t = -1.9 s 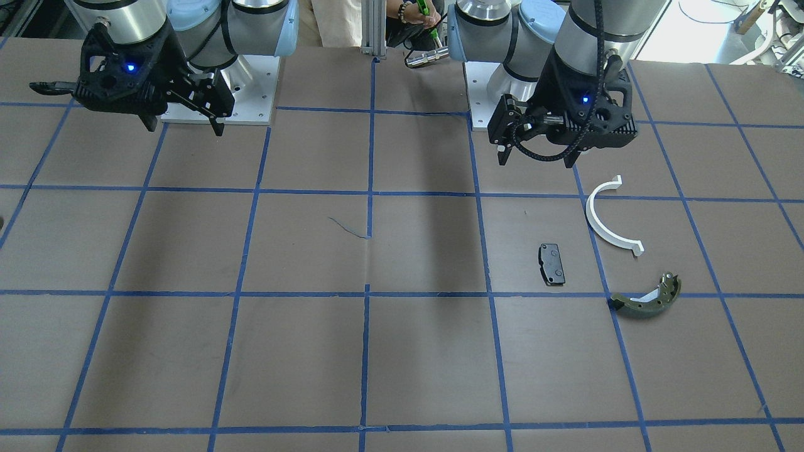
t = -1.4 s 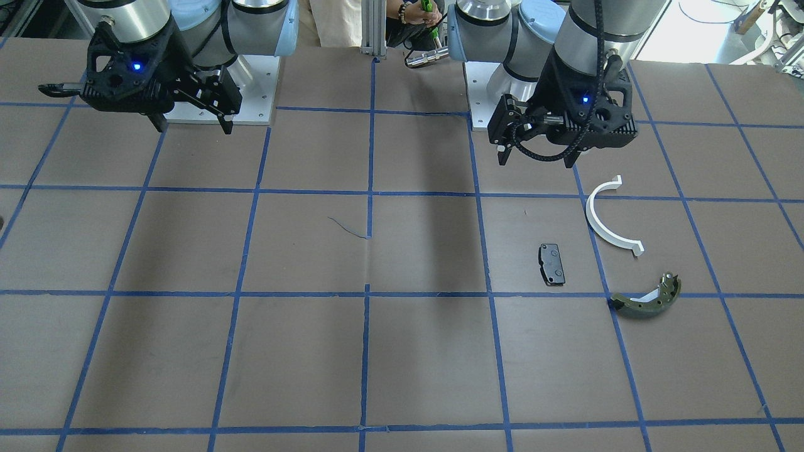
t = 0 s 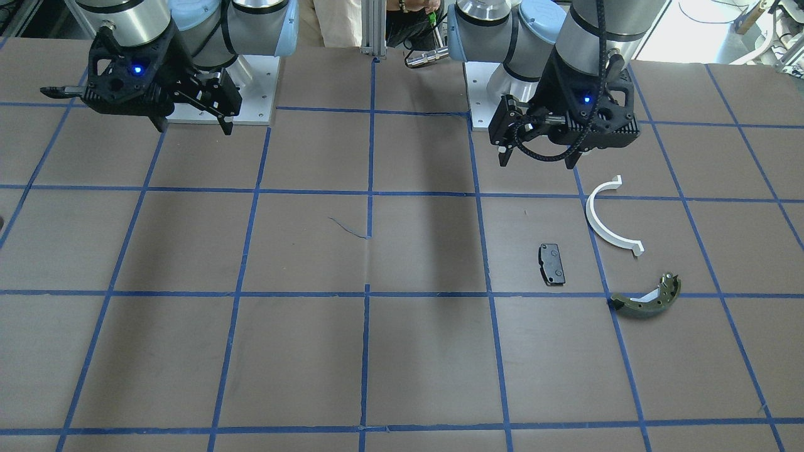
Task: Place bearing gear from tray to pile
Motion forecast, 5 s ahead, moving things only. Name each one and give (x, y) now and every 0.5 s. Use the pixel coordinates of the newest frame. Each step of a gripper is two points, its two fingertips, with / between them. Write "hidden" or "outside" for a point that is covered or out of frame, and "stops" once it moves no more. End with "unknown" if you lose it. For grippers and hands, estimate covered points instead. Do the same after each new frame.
robot's right gripper: (228, 131)/(168, 128) (226, 133)/(166, 130) (182, 145)/(122, 142) (96, 157)/(32, 168) (20, 168)/outside outside outside outside outside outside outside

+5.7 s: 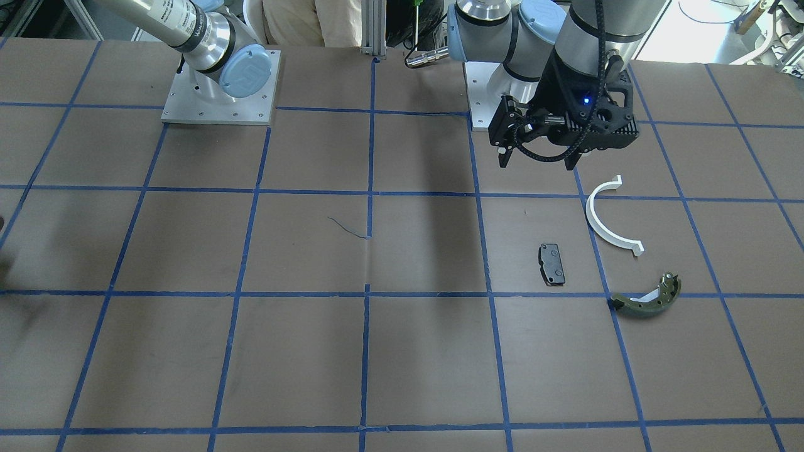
robot's left gripper: (564, 167)/(504, 165) (564, 167)/(504, 165) (564, 167)/(504, 165) (569, 169)/(508, 167) (576, 172)/(515, 169) (583, 165)/(519, 162) (578, 160)/(515, 158) (573, 162)/(511, 158) (574, 168)/(512, 161) (542, 200)/(493, 198) (511, 241)/(466, 239)
robot's right gripper: outside outside outside (86, 273)/(73, 283) (203, 273)/(191, 280) (297, 258)/(286, 263) (359, 247)/(348, 252) (396, 253)/(386, 257) (406, 246)/(371, 261) (341, 262)/(295, 280) (235, 270)/(185, 291)

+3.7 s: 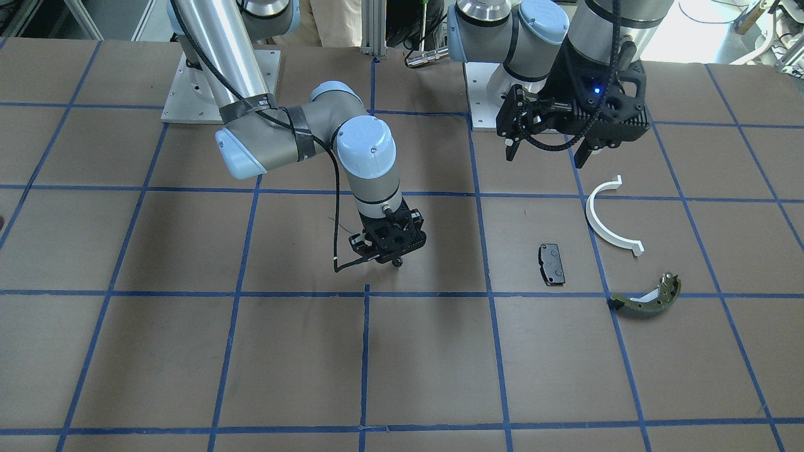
robot's left gripper: (573, 165)/(511, 158) (568, 176)/(508, 170) (531, 217)/(484, 216) (501, 246)/(457, 245) (447, 261)/(403, 258) (420, 267)/(377, 263) (418, 268)/(376, 264) (412, 267)/(381, 265) (406, 269)/(392, 268) (453, 271)/(438, 270) (532, 264)/(517, 264)
robot's right gripper: (400, 251)/(385, 258) (394, 249)/(352, 266) (303, 267)/(255, 287) (195, 267)/(144, 291) (77, 248)/(23, 278) outside outside outside outside outside outside

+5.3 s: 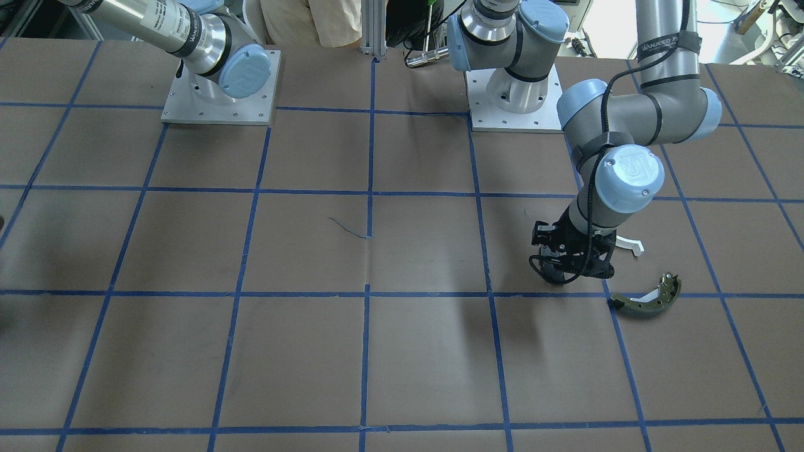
robot's left gripper: (564, 253)/(549, 250) (585, 250)/(572, 248) (590, 250)/(566, 246) (604, 250)/(560, 242) (584, 214)/(531, 211) (560, 161)/(503, 159) (571, 168)/(510, 165) stops
robot's right gripper: outside outside outside outside outside (110, 262)/(97, 269) (223, 259)/(210, 264) (318, 252)/(307, 255) (386, 247)/(375, 249) (411, 251)/(396, 255) (395, 261)/(350, 270)

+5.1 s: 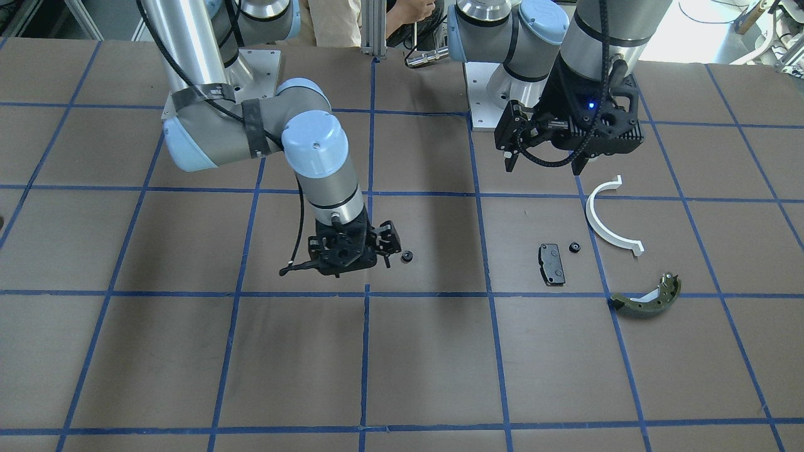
robot's left gripper: (571, 172)/(510, 169) (534, 205)/(482, 203) (502, 230)/(458, 228) (464, 248)/(421, 246) (436, 256)/(394, 255) (429, 262)/(396, 261) (419, 267)/(406, 267) (445, 274)/(432, 273) (540, 277)/(526, 276) (593, 278)/(580, 276) (598, 278)/(577, 274)
robot's right gripper: (387, 263)/(341, 272) (300, 257)/(250, 261) (247, 203)/(191, 203) (228, 174)/(168, 171) (223, 167)/(162, 164) stops

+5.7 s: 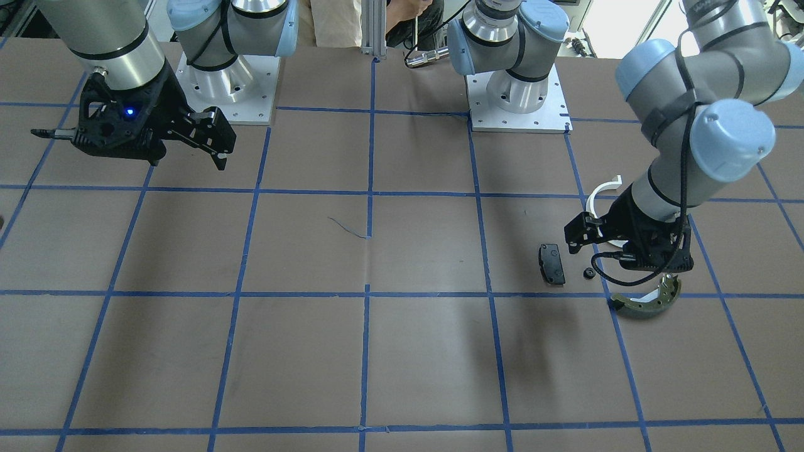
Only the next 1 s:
robot's left gripper: (621, 252)/(571, 249) (588, 189)/(528, 189) (575, 172)/(512, 169)

